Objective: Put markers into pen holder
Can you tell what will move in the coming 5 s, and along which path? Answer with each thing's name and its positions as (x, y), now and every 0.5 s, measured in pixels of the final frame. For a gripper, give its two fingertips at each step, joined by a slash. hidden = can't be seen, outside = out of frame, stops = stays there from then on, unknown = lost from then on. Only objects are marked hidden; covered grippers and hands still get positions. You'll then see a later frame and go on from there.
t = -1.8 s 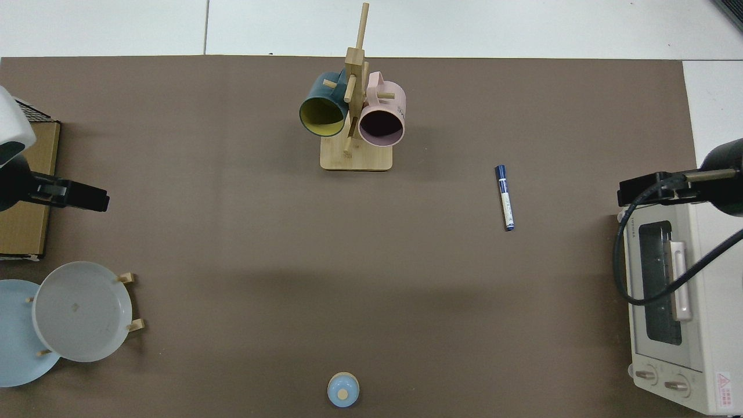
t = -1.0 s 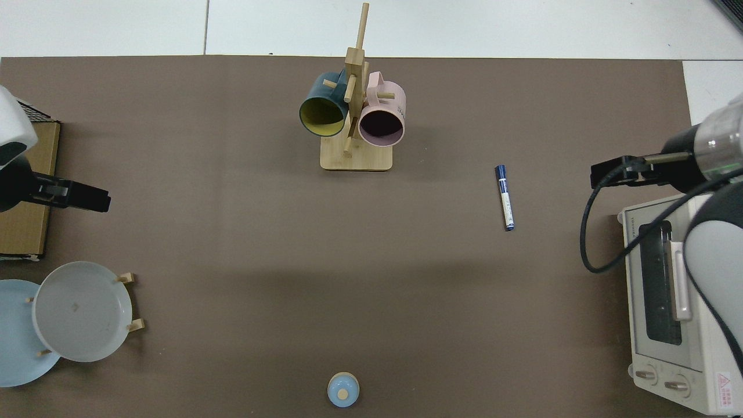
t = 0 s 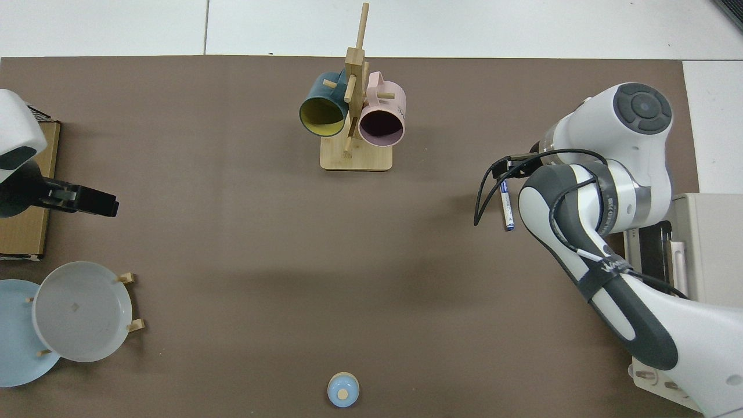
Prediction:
blue-capped white marker: (505, 197) (505, 197) (506, 197) (503, 193) (481, 185) (430, 189) (342, 212) (298, 226) (287, 236) (284, 240) (283, 240)
robot's left gripper: (113, 209)/(53, 200) (115, 213)/(55, 203) (116, 214)/(56, 204) (118, 208)/(58, 198) (127, 203)/(76, 171) (158, 209)/(124, 164) (208, 224)/(182, 177) (255, 256)/(232, 206) (272, 262)/(253, 221) (275, 253)/(268, 236) (273, 250)/(269, 240)
robot's right gripper: (542, 176)/(500, 178) (530, 183)/(492, 184) (518, 190)/(501, 190) (510, 188)/(503, 188) (495, 177)/(488, 174) (437, 184)/(431, 178) (355, 209)/(351, 201) (309, 228)/(306, 218) (305, 235)/(302, 225) stops

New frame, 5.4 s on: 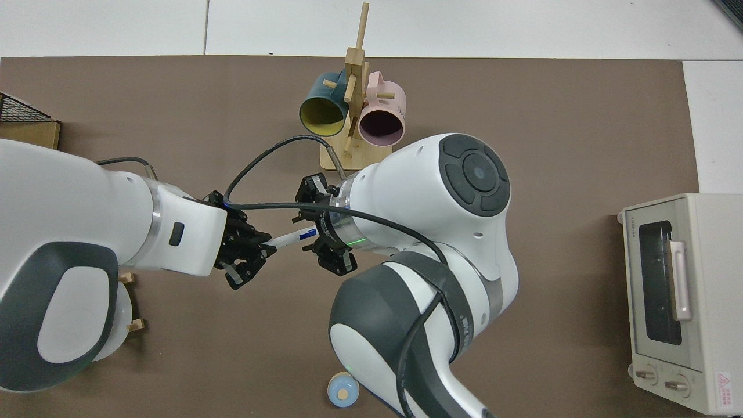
blue-capped white marker: (282, 240) (272, 235) (237, 227) (164, 217) (79, 210) hidden hidden hidden hidden hidden hidden
robot's left gripper: (272, 251)/(268, 241) (251, 248)/(247, 239) (221, 241)/(217, 232) (144, 230)/(139, 221) (30, 220)/(26, 209) outside outside outside outside outside (14, 197)/outside
robot's right gripper: (307, 247)/(298, 222) (382, 248)/(350, 200) (541, 209)/(488, 192) (654, 195)/(594, 200) (667, 199)/(606, 205) stops

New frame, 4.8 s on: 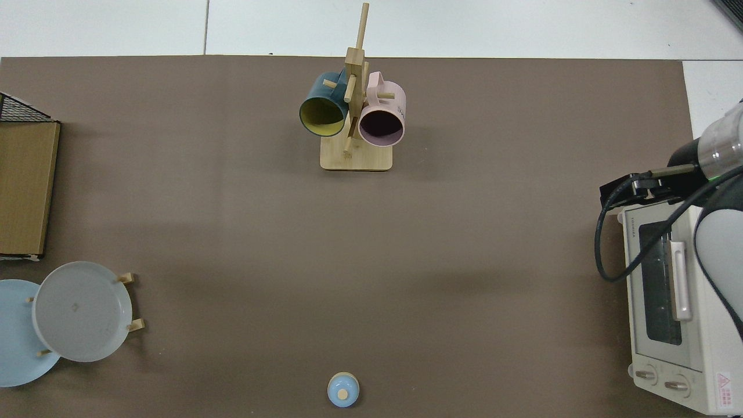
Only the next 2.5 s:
robot's left gripper: outside (79, 190)/(22, 165) (130, 193)/(69, 184) (131, 193)/(70, 187) (157, 196)/(96, 189) (149, 198)/(87, 191)

